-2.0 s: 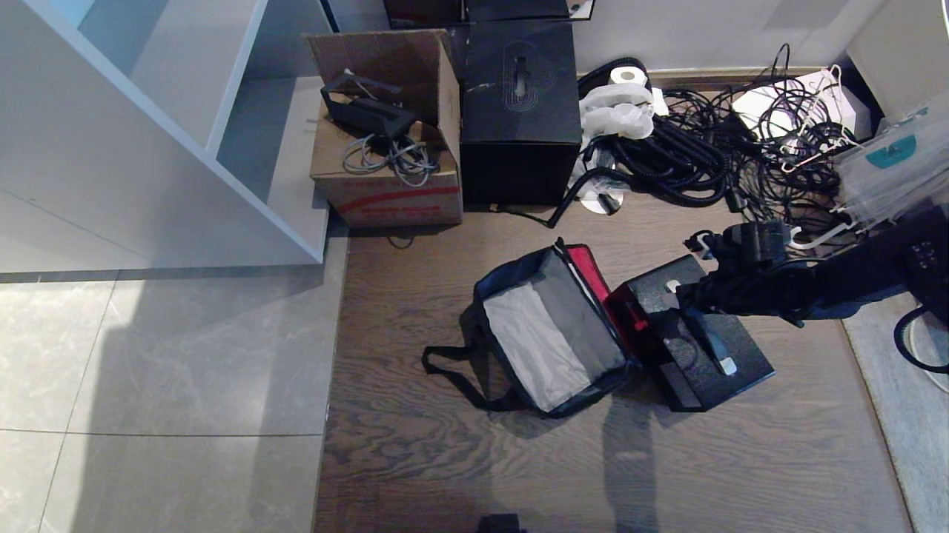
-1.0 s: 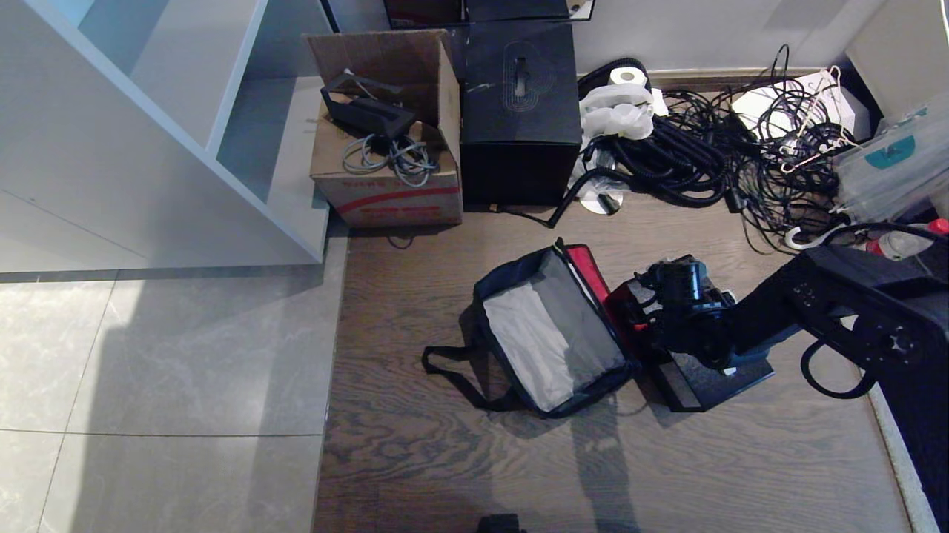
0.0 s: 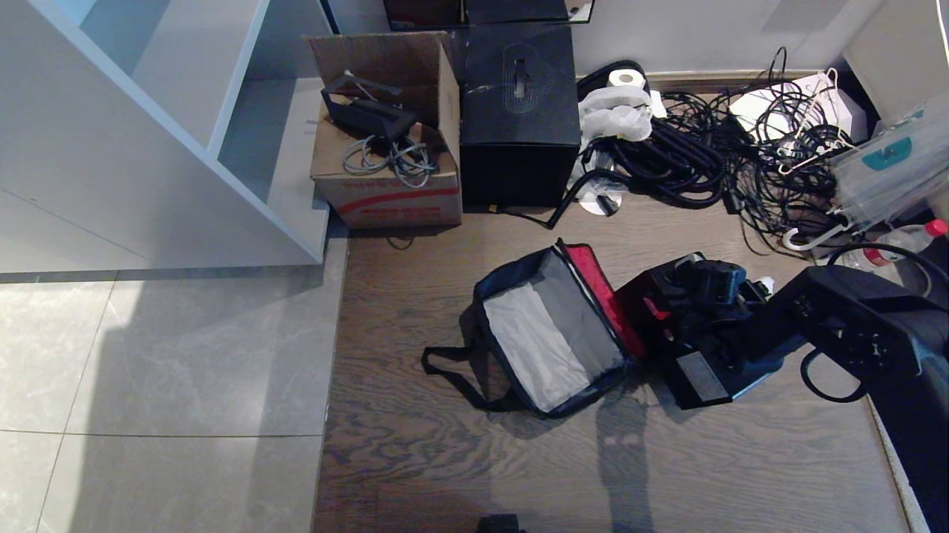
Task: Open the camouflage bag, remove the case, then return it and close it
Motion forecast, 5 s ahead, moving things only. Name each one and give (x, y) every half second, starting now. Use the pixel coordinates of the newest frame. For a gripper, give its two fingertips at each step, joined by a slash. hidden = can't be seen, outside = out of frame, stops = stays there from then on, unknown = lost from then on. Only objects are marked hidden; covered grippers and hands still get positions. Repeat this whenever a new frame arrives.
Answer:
black case with handle: (697, 332) (698, 333) (691, 334) (700, 319) (715, 298) (721, 280) (683, 282) (636, 301) (584, 298) (567, 308) (569, 314)
robot's right gripper: (716, 315)/(763, 289) (714, 323)/(759, 298) (725, 322)/(744, 312) (733, 311)/(738, 308) (767, 254)/(773, 251) (778, 227)/(786, 223) (735, 237)/(744, 232) (680, 258)/(688, 254) (617, 259)/(625, 254) (593, 270)/(600, 266) (594, 274)/(601, 270)

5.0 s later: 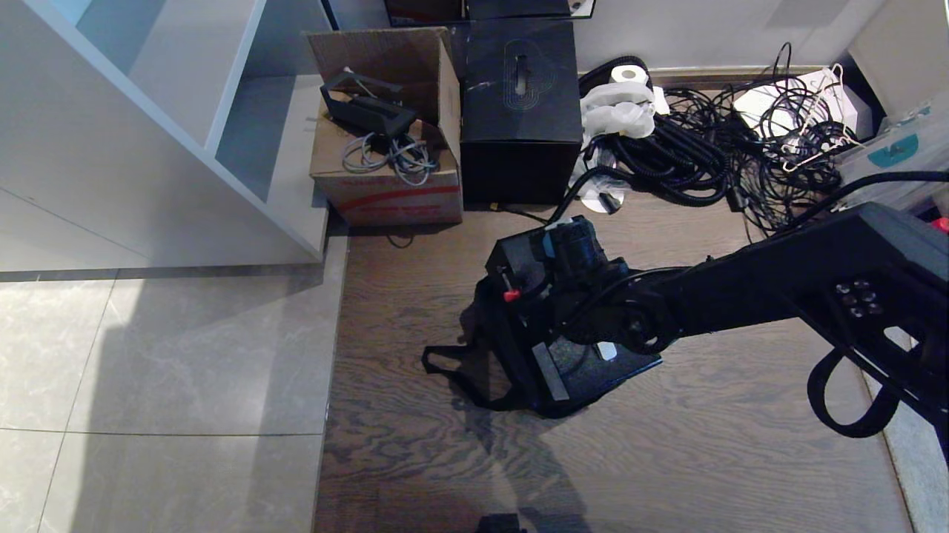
black case with handle: (569, 314) (569, 312) (569, 314) (572, 323) (574, 332) (569, 343) (561, 347) (550, 349) (537, 351) stops
camouflage bag with red lining: (553, 330) (553, 329) (555, 329) (556, 332) (559, 338) (557, 345) (554, 348) (549, 348) (541, 349) stops
robot's right gripper: (594, 274)/(601, 270) (595, 277)/(603, 274) (594, 279)/(601, 276) (591, 289)/(599, 286) (593, 297)/(600, 293) (585, 307)/(592, 303) (578, 311)/(585, 307) (563, 316)/(569, 312) (548, 322)/(554, 318) (536, 339)/(562, 320) (554, 344)/(598, 316)

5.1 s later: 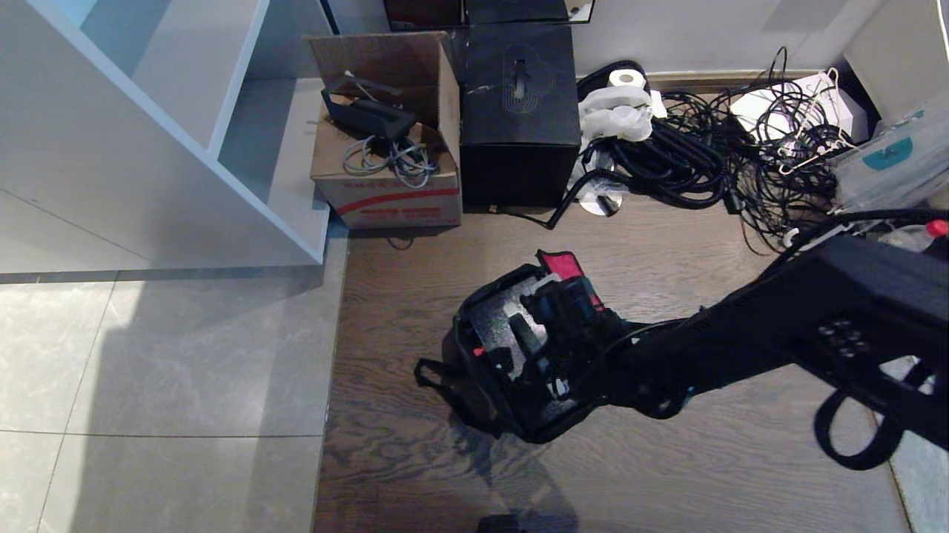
black case with handle: (535, 352) (535, 352) (535, 352) (535, 352) (535, 352) (535, 352) (535, 352) (535, 352) (546, 354) (575, 349) (586, 346)
camouflage bag with red lining: (538, 349) (538, 349) (538, 349) (538, 349) (538, 349) (538, 349) (539, 349) (540, 348) (549, 348) (573, 343) (581, 341)
robot's right gripper: (560, 348)/(607, 318) (652, 424)/(681, 412) (640, 402)/(641, 402) (597, 350)/(621, 352) (592, 352)/(633, 354) (590, 362)/(638, 365) (596, 355)/(645, 360) (612, 365)/(630, 366) (635, 363)/(636, 363) (667, 336)/(669, 336) (650, 350)/(678, 350)

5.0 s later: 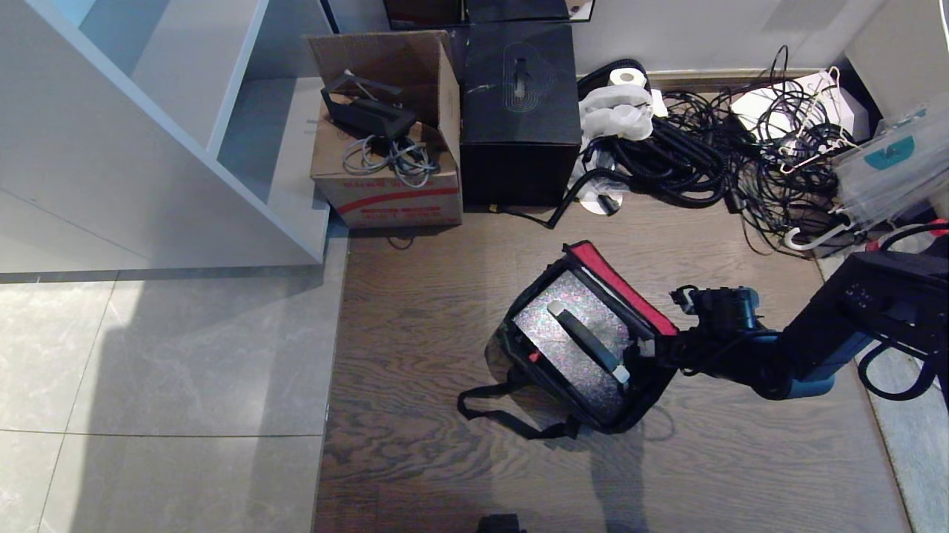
robot's right gripper: (650, 350)/(678, 350) (578, 350)/(619, 358) (547, 389)/(596, 379) (500, 377)/(546, 363) (491, 386)/(534, 364) (504, 392)/(546, 367) (507, 395)/(548, 371) (507, 400)/(548, 377) (509, 395)/(540, 384) (522, 390)/(523, 389) (528, 374)/(528, 374)

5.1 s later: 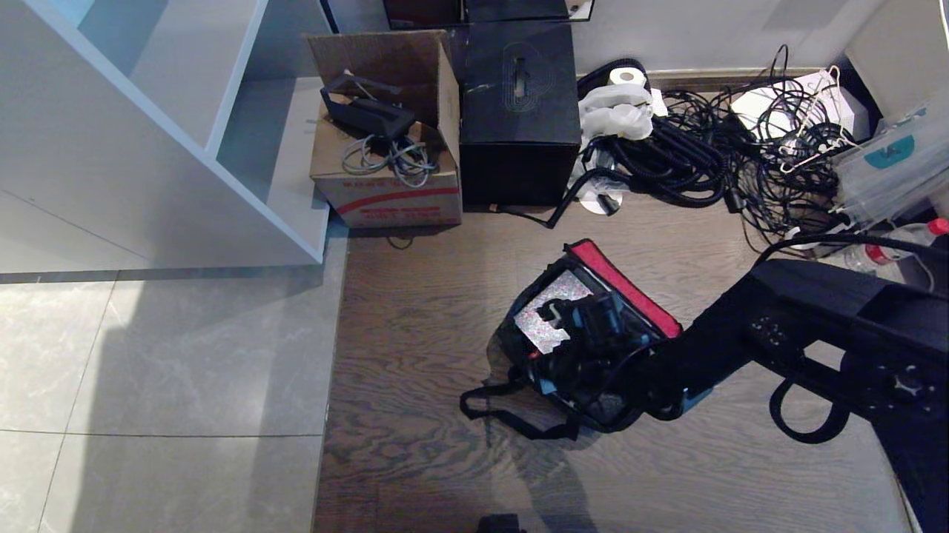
robot's right gripper: (533, 369)/(534, 369) (549, 356)/(549, 356) (651, 334)/(652, 334) (699, 358)/(700, 358) (679, 327)/(704, 342) (673, 312)/(697, 348) (673, 326)/(696, 368) (668, 313)/(685, 357) (671, 324)/(679, 344) (690, 327)/(690, 329) (709, 319)/(710, 320)

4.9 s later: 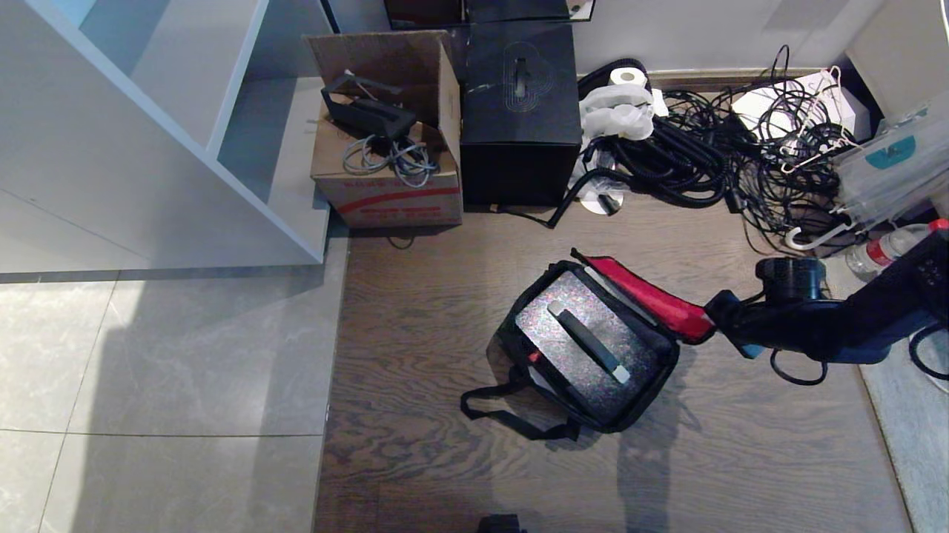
robot's right gripper: (708, 322)/(709, 323) (694, 321)/(695, 322) (670, 318)/(687, 330) (635, 362)/(672, 390) (632, 367)/(671, 402) (663, 308)/(697, 348) (684, 301)/(709, 348) (674, 319)/(697, 364) (671, 307)/(687, 351) (680, 313)/(686, 328) (702, 319)/(702, 320)

